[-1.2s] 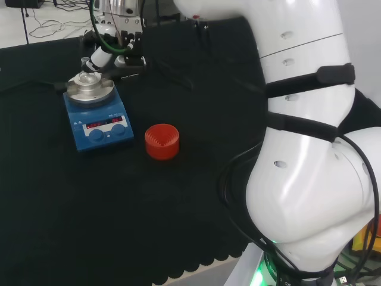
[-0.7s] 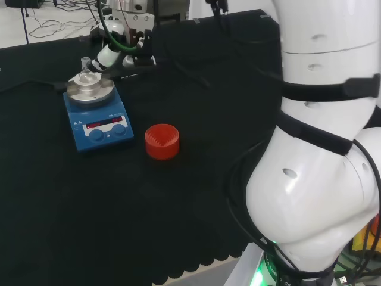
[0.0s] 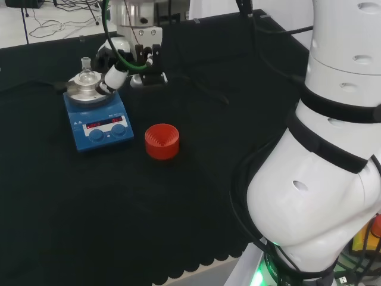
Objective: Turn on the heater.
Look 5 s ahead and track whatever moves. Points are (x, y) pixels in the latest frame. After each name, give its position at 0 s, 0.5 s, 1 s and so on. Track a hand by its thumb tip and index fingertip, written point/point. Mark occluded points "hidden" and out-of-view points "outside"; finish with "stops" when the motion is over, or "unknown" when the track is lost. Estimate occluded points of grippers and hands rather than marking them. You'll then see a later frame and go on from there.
white and black robot hand: (100, 90)/(95, 69) (106, 111)/(102, 94) (106, 125)/(97, 112) (106, 135)/(92, 124) (108, 139)/(93, 127) (110, 139)/(96, 127) (111, 141)/(96, 130) (111, 142)/(96, 132) stops

